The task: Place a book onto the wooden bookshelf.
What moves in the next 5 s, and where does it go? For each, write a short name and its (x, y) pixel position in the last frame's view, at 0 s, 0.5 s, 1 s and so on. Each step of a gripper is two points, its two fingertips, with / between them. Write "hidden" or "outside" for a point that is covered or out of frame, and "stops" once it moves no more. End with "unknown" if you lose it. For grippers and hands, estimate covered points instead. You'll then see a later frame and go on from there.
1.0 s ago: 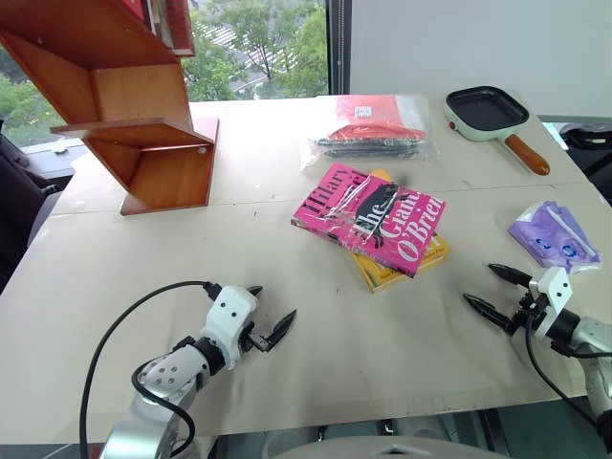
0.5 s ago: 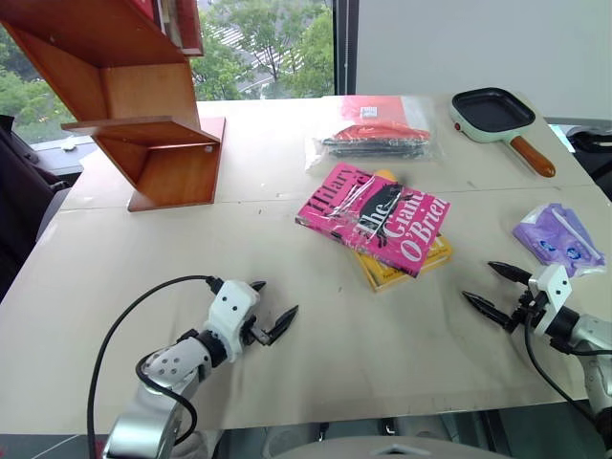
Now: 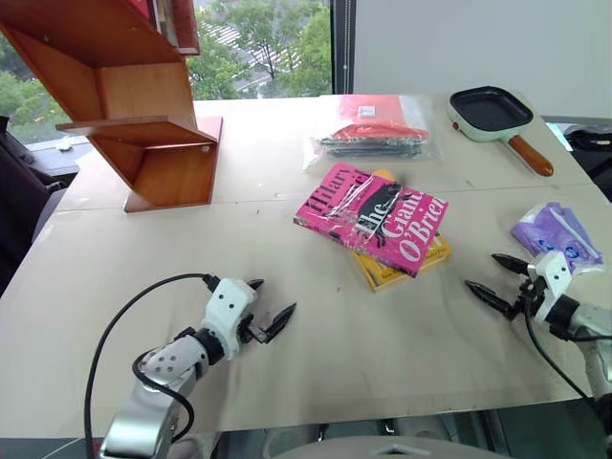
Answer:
pink book: (371, 216) (372, 215) (373, 214) (375, 216) (378, 216) (381, 217) (382, 217) (386, 218) (356, 175) (303, 103) (234, 20)
left gripper: (264, 280)/(296, 303) (257, 247)/(284, 279) (261, 240)/(287, 274) (278, 244)/(300, 269) (297, 254)/(311, 261) (317, 265)/(321, 252) (333, 247)/(337, 235) (352, 235)/(356, 223) (323, 190)/(324, 177) (268, 122)/(263, 105) (187, 40)/(180, 18)
right gripper: (491, 254)/(465, 280) (470, 186)/(464, 193) (435, 178)/(432, 184) (438, 189)/(435, 194) (458, 202)/(454, 208) (478, 215)/(474, 221) (502, 239)/(483, 260) (526, 260)/(490, 298) (516, 230)/(484, 270) (489, 173)/(470, 209) (457, 131)/(448, 165)

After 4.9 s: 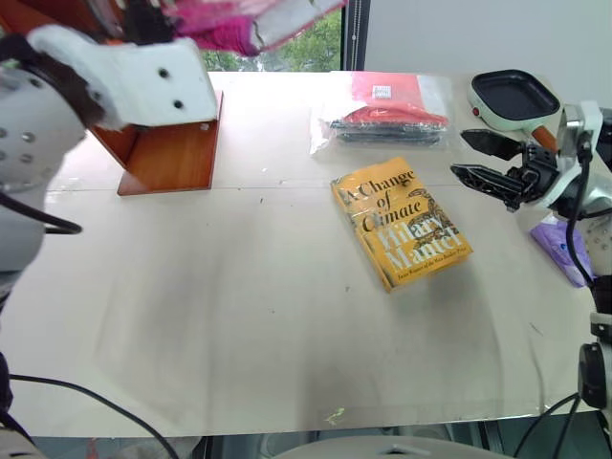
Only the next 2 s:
pink book: (247, 15) (185, 38) (168, 75) (157, 83) (146, 90)
left gripper: (199, 37)/(191, 14) (142, 52)/(135, 30) (133, 86)/(128, 65) (128, 91)/(122, 71) (122, 97)/(117, 77)
right gripper: (460, 134)/(450, 167) (446, 118)/(439, 154) (441, 110)/(435, 146) (439, 102)/(433, 139) (438, 94)/(430, 132)

